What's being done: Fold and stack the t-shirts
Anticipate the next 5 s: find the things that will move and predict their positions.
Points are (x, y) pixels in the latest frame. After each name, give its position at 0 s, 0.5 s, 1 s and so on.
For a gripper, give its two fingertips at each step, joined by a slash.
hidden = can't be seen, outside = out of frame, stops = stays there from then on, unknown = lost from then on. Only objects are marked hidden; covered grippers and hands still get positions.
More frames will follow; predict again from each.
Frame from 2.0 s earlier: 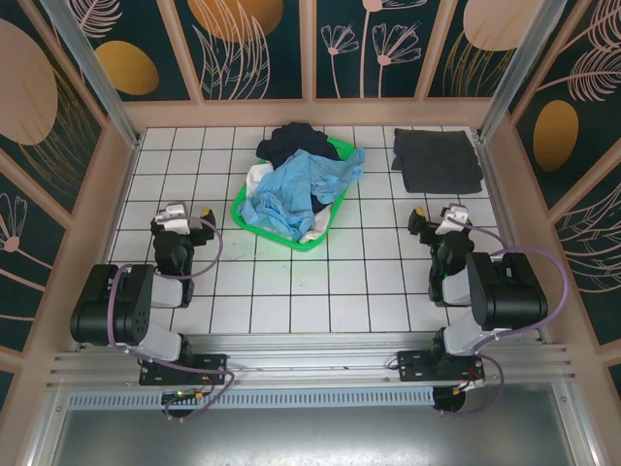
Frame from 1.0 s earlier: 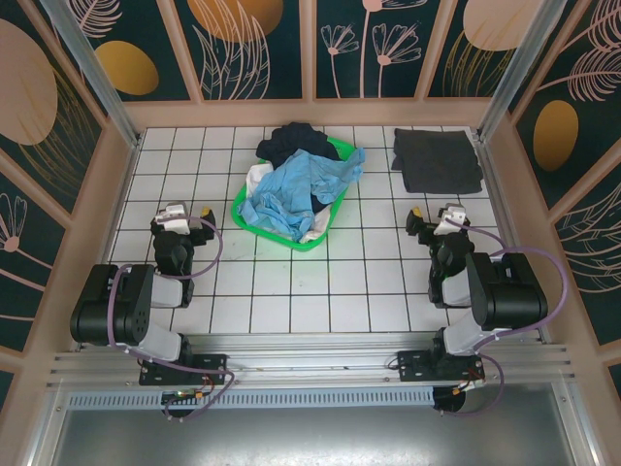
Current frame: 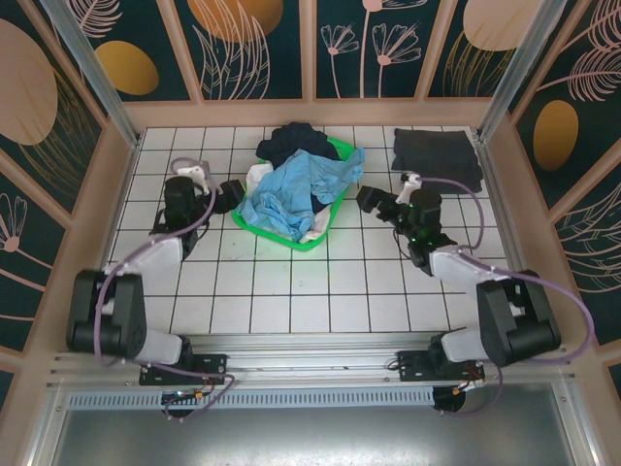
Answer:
light blue t-shirt: (297, 191) (297, 191) (273, 183) (273, 183) (239, 185) (180, 187) (157, 186) stops
green laundry basket: (294, 192) (294, 192) (270, 188) (270, 188) (236, 188) (177, 188) (154, 186) stops
navy t-shirt: (298, 163) (298, 163) (279, 158) (279, 158) (245, 160) (182, 163) (158, 162) (153, 165) stops
white t-shirt: (286, 206) (286, 206) (256, 197) (256, 197) (222, 202) (167, 207) (146, 207) stops
robot's left gripper: (217, 189)/(238, 184) (234, 204)/(247, 201) (238, 187)/(258, 188) (296, 202)/(315, 211) (288, 209)/(292, 211) (214, 200)/(218, 201) (193, 197)/(198, 198) (172, 179)/(205, 181) (134, 197)/(163, 189) (155, 190)/(155, 190) (115, 165)/(144, 152)
robot's right gripper: (362, 188)/(385, 195) (329, 197)/(342, 202) (299, 198)/(312, 200) (386, 199)/(401, 207) (395, 209)/(412, 218) (399, 211)/(414, 219) (404, 211)/(419, 218) (406, 211)/(422, 218) (402, 214)/(418, 221) stops

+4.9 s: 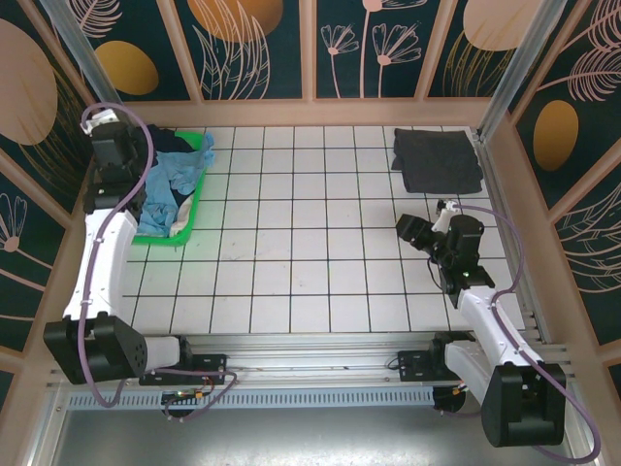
light blue t-shirt: (155, 186) (157, 185) (159, 183) (161, 182) (167, 139) (280, 169) (311, 212) (313, 220) (313, 219) (327, 210) (350, 216)
robot's left gripper: (115, 150)/(137, 140) (136, 190)/(167, 180) (158, 178)/(163, 176) (145, 149)/(145, 149) (132, 96)/(132, 96) (245, 99)/(245, 99) (253, 185)/(279, 181) (261, 232)/(281, 230) (258, 237)/(273, 236) (251, 216)/(269, 216) (257, 216)/(275, 218)
robot's right gripper: (400, 217)/(415, 222) (400, 218)/(415, 224) (400, 219)/(415, 225) (400, 220)/(415, 225) (399, 219)/(413, 223) (391, 217)/(403, 221) (367, 233)/(382, 236) (320, 268)/(336, 266) (326, 260)/(328, 260) (381, 170)/(382, 170) (320, 130)/(320, 130)

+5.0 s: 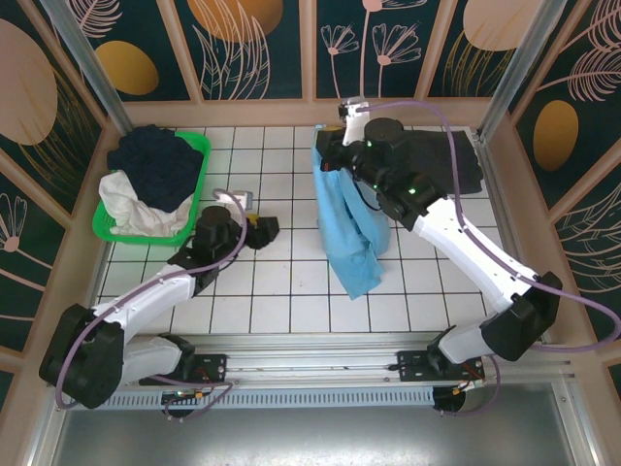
light blue t-shirt: (350, 216) (340, 233) (341, 237) (343, 239) (341, 238) (329, 236) (319, 226) (320, 223) (311, 214) (302, 216) (302, 222)
robot's left gripper: (259, 216)/(277, 218) (285, 225)/(307, 231) (293, 227)/(310, 231) (274, 235)/(297, 239) (284, 236)/(286, 237) (283, 194)/(283, 194) (282, 133)/(307, 138) (275, 254)/(294, 258) (283, 241)/(283, 241) (235, 178)/(252, 178) (208, 234)/(242, 229)
robot's right gripper: (320, 131)/(320, 131) (304, 178)/(304, 178) (328, 170)/(342, 169) (354, 266)/(369, 266) (364, 278)/(379, 279) (356, 250)/(356, 250) (299, 246)/(314, 243) (350, 217)/(368, 219) (345, 218)/(348, 218) (389, 187)/(390, 188) (386, 245)/(405, 251)

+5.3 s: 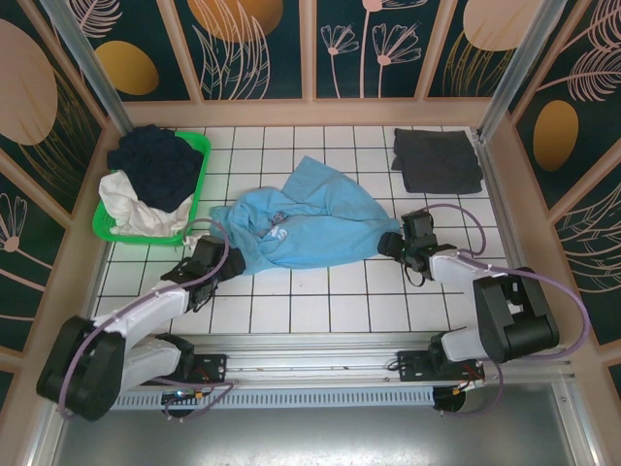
light blue t-shirt: (305, 221) (304, 217) (305, 202) (316, 202) (317, 214) (318, 225) (318, 227) (318, 229) (317, 234) stops
robot's left gripper: (202, 268)/(234, 256) (225, 244)/(225, 244) (205, 182)/(205, 182) (225, 113)/(225, 113) (183, 90)/(183, 90) (210, 248)/(226, 244) (228, 222)/(249, 216) (251, 194)/(261, 192) (236, 198)/(253, 194) (238, 165)/(260, 162) (247, 170)/(249, 170)
robot's right gripper: (385, 244)/(403, 251) (397, 243)/(397, 243) (417, 188)/(417, 188) (418, 121)/(418, 121) (429, 106)/(429, 106) (416, 249)/(417, 250) (392, 216)/(403, 221) (375, 244)/(386, 248) (386, 257)/(397, 264) (379, 225)/(390, 231) (381, 222)/(391, 227)

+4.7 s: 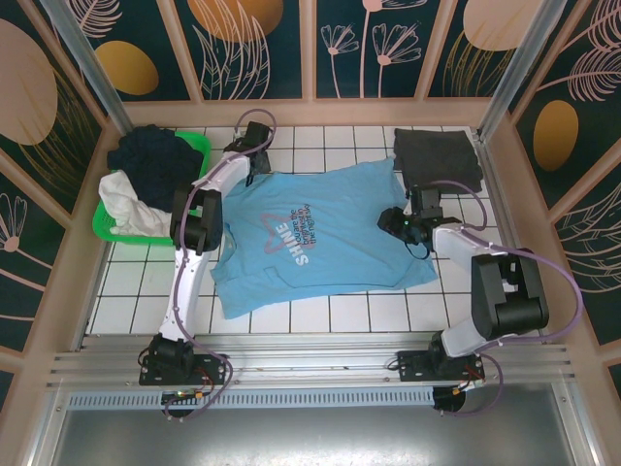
robot's left gripper: (241, 169)/(257, 165) (251, 165)/(251, 165) (243, 184)/(248, 182) (244, 197)/(261, 192) (259, 202)/(273, 199) (269, 205)/(275, 204) (271, 210)/(284, 209) (272, 206)/(284, 206) (276, 201)/(276, 201) (265, 130)/(270, 131) (236, 160)/(267, 165)
robot's right gripper: (382, 222)/(393, 227) (382, 222)/(393, 227) (380, 220)/(391, 226) (375, 225)/(386, 230) (373, 226)/(384, 232) (372, 226)/(382, 231) (371, 225)/(381, 230) (369, 224)/(379, 229) (369, 224)/(379, 229) (368, 225)/(378, 230) (373, 211)/(384, 215)

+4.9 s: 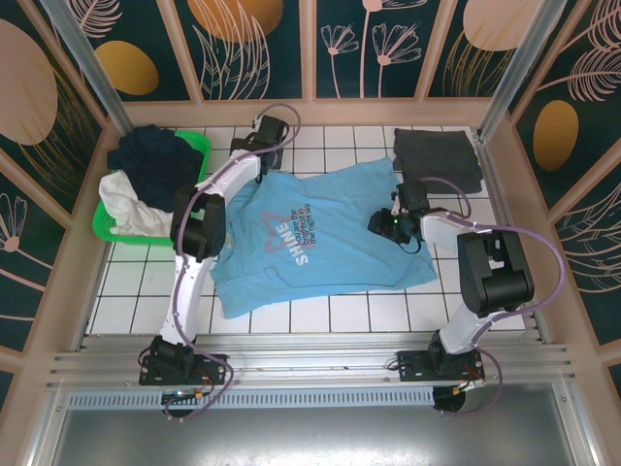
light blue t-shirt: (318, 235) (318, 235) (320, 229) (323, 228) (322, 230) (324, 233) (331, 238) (331, 238) (331, 238) (328, 232) (324, 226)
robot's left gripper: (238, 150)/(268, 155) (228, 192)/(259, 189) (242, 191)/(271, 187) (254, 193)/(283, 191) (240, 195)/(264, 191) (252, 162)/(281, 156) (273, 164)/(273, 164) (305, 157)/(333, 157) (263, 180)/(292, 177) (255, 165)/(283, 159) (244, 162)/(271, 155)
robot's right gripper: (372, 226)/(382, 231) (377, 172)/(386, 176) (417, 162)/(425, 166) (420, 163)/(428, 168) (370, 230)/(380, 233) (379, 240)/(389, 244) (389, 243)/(399, 248) (387, 243)/(397, 248) (386, 242)/(396, 247) (386, 240)/(396, 245) (390, 239)/(401, 244)

